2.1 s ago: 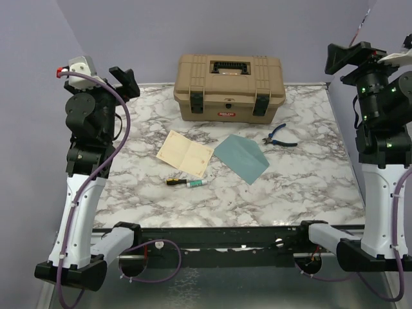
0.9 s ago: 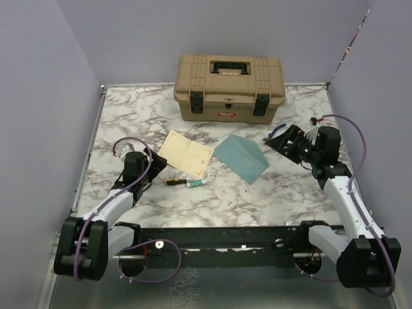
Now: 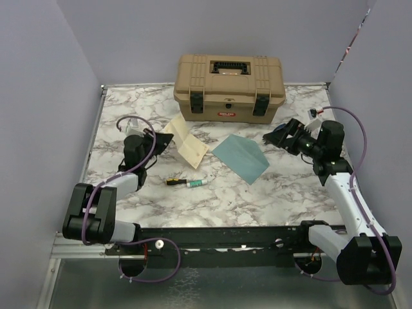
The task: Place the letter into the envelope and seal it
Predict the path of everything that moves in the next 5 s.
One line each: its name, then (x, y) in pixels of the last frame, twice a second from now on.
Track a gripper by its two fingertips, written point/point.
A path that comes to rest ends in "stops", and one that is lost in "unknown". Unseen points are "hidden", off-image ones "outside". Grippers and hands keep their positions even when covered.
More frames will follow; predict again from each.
cream paper letter: (185, 140) (200, 136) (215, 153) (222, 155) (225, 150) (230, 135) (235, 134) (235, 138) (236, 140) (235, 136) (231, 137)
robot's left gripper: (173, 134)/(173, 134) (186, 127)/(186, 127) (202, 141)/(202, 141) (208, 137)/(208, 137) (210, 132)/(210, 139) (209, 133)/(211, 137) (217, 140)/(218, 141) (218, 135)/(218, 135) (221, 130)/(221, 130) (220, 124)/(220, 124) (216, 119)/(216, 119)
robot's right gripper: (265, 135)/(277, 141) (262, 127)/(269, 127) (242, 131)/(245, 126) (244, 136)/(242, 126) (241, 122)/(241, 122) (247, 106)/(247, 106) (248, 103)/(248, 103) (249, 103)/(249, 103) (250, 141)/(251, 128) stops

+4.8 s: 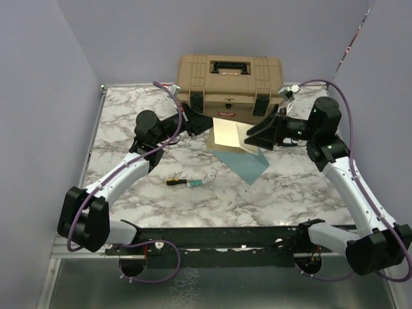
cream paper letter: (233, 136) (228, 140) (225, 156) (223, 161) (222, 153) (226, 139) (229, 136) (233, 153) (235, 154) (237, 151) (239, 149)
robot's left gripper: (219, 120)/(219, 120) (214, 120)/(214, 120) (215, 136)/(215, 136) (215, 140)/(215, 140) (215, 137)/(215, 140) (166, 104)/(187, 104) (211, 126)/(225, 137) (224, 136)/(229, 152) (225, 137)/(229, 149) (230, 140)/(231, 142) (232, 140)/(232, 140)
robot's right gripper: (246, 140)/(247, 132) (254, 128)/(259, 115) (248, 147)/(247, 131) (240, 157)/(238, 145) (238, 152)/(238, 152) (246, 128)/(246, 128) (237, 134)/(237, 134) (236, 142)/(236, 142) (235, 138)/(235, 137) (234, 134)/(234, 134) (233, 130)/(237, 123)

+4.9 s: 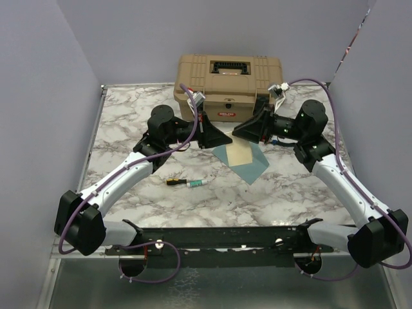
cream paper letter: (239, 150) (239, 145) (242, 136) (265, 142) (269, 158) (261, 160) (254, 155) (248, 154) (242, 154) (238, 154) (236, 154)
teal envelope: (243, 158) (243, 158) (243, 158) (243, 158) (240, 158) (235, 158) (230, 158) stops
robot's left gripper: (232, 140)/(232, 140) (232, 137)/(232, 137) (226, 129)/(233, 134) (196, 137)/(215, 135) (199, 151)/(217, 147) (197, 153)/(214, 149) (198, 156)/(215, 152) (204, 159)/(216, 155) (210, 160)/(218, 156) stops
robot's right gripper: (233, 132)/(234, 128) (235, 141)/(238, 132) (238, 134)/(238, 134) (272, 140)/(273, 140) (271, 155)/(271, 155) (254, 163)/(254, 163) (253, 153)/(253, 153) (241, 152)/(242, 152) (240, 154)/(241, 154) (236, 153)/(236, 153) (231, 154)/(232, 154)

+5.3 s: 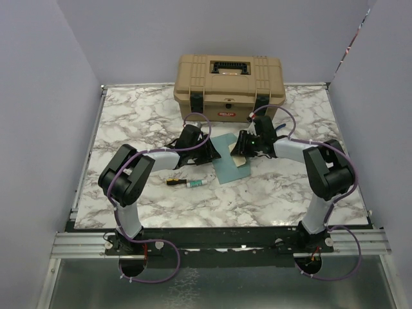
cream paper letter: (236, 155) (235, 156) (232, 156) (231, 156) (230, 156) (230, 157) (228, 157) hidden hidden hidden hidden
robot's left gripper: (212, 160)/(220, 157) (212, 160)/(220, 157) (212, 160)/(219, 158) (212, 160)/(219, 158) (211, 159)/(221, 156) (207, 155)/(217, 151) (209, 152)/(218, 149) (207, 153)/(217, 150) (189, 151)/(204, 147) (178, 158)/(193, 153) (152, 148)/(168, 136)
robot's right gripper: (231, 153)/(236, 154) (236, 154)/(239, 155) (234, 154)/(234, 154) (231, 155)/(233, 156) (233, 148)/(239, 150) (233, 149)/(238, 150) (226, 148)/(230, 149) (228, 144)/(234, 146) (243, 146)/(255, 150) (239, 152)/(251, 155) (198, 178)/(206, 170)

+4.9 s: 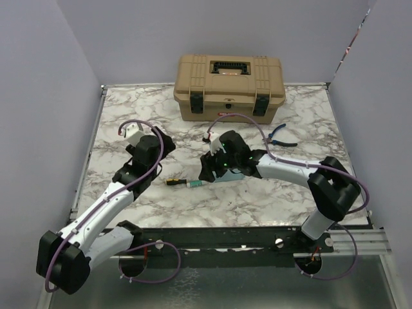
green and white glue stick: (197, 183) hidden hidden hidden (204, 162) (204, 163) (213, 160) (212, 160) (213, 161) (216, 147) (214, 124)
robot's left gripper: (154, 148)/(170, 138) (145, 146)/(162, 133) (142, 146)/(160, 132) (147, 145)/(165, 133) (194, 148)/(207, 151) (205, 152)/(210, 155) (206, 157)/(211, 160) (208, 159)/(210, 161) (208, 160)/(210, 161) (210, 145)/(212, 146) (206, 123)/(207, 122)
robot's right gripper: (200, 177)/(208, 169) (193, 188)/(198, 177) (198, 187)/(200, 181) (202, 179)/(203, 175) (203, 162)/(205, 158) (204, 163)/(206, 159) (212, 163)/(213, 159) (209, 163)/(211, 159) (208, 163)/(210, 159) (219, 159)/(230, 144) (228, 124)/(232, 125)

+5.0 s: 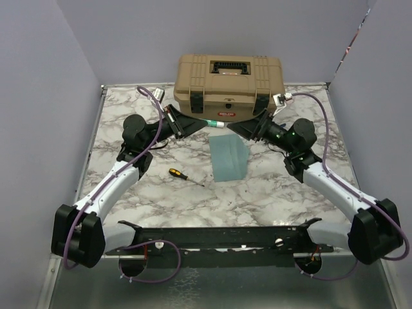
green and white glue stick: (214, 124) (214, 120) (214, 120) (214, 120) (214, 121) (216, 123) (216, 126) (215, 128) (214, 130) (204, 127) (197, 125)
robot's left gripper: (206, 123)/(207, 122) (207, 119)/(207, 118) (207, 120)/(207, 118) (207, 120)/(207, 119) (207, 121)/(207, 120) (207, 123)/(207, 118) (215, 129)/(216, 127) (215, 129)/(215, 128) (214, 129)/(214, 128) (214, 131)/(214, 130) (200, 124)/(200, 122)
robot's right gripper: (228, 124)/(232, 125) (225, 118)/(223, 119) (221, 120)/(220, 122) (219, 122)/(219, 124) (218, 121)/(218, 122) (218, 124)/(218, 124) (217, 127)/(217, 127) (216, 129)/(216, 129) (217, 130)/(217, 130) (219, 133)/(219, 133) (232, 129)/(232, 129)

